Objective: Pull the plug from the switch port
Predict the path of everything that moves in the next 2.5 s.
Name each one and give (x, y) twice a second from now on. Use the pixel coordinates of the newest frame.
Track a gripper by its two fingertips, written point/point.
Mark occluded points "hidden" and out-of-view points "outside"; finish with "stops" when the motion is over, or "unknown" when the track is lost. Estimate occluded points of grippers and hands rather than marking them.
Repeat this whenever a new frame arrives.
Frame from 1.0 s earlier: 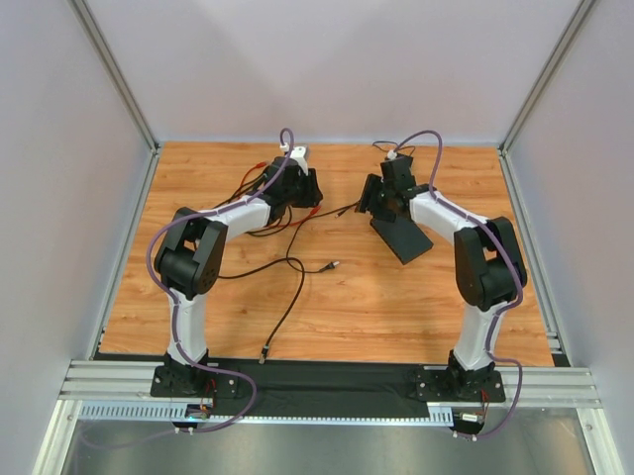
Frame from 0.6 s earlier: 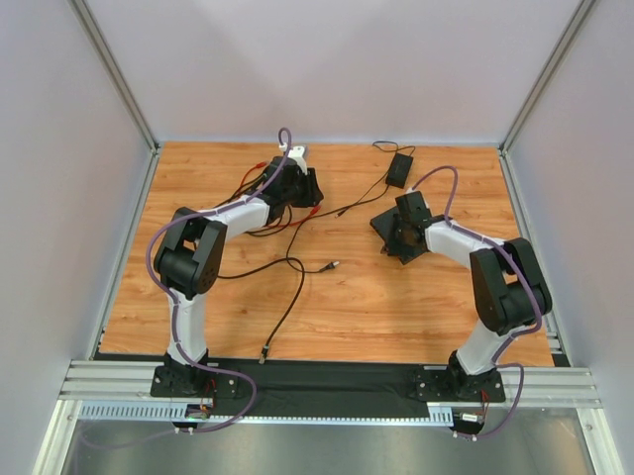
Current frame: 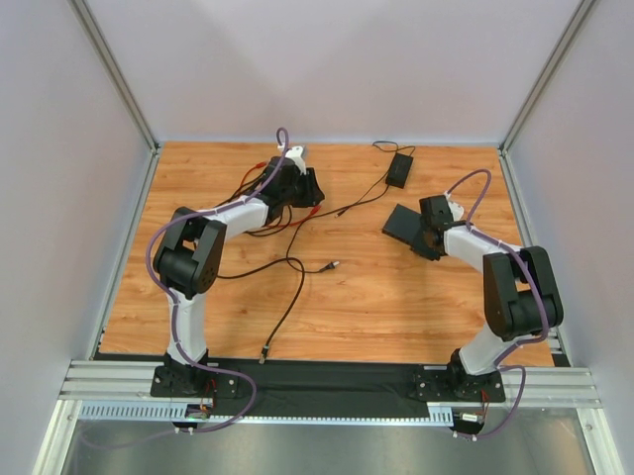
flat black network switch: (414, 229) (424, 210) stops
robot's left gripper: (313, 196)/(323, 196) (313, 195)/(323, 194) (306, 209)/(317, 209) (282, 262)/(296, 261) (267, 276)/(276, 274) (259, 282)/(267, 276)
robot's right gripper: (417, 251)/(422, 253) (426, 224)/(430, 226) (402, 247)/(410, 250) (391, 268)/(420, 275) (398, 274)/(415, 292) (419, 260)/(425, 278)

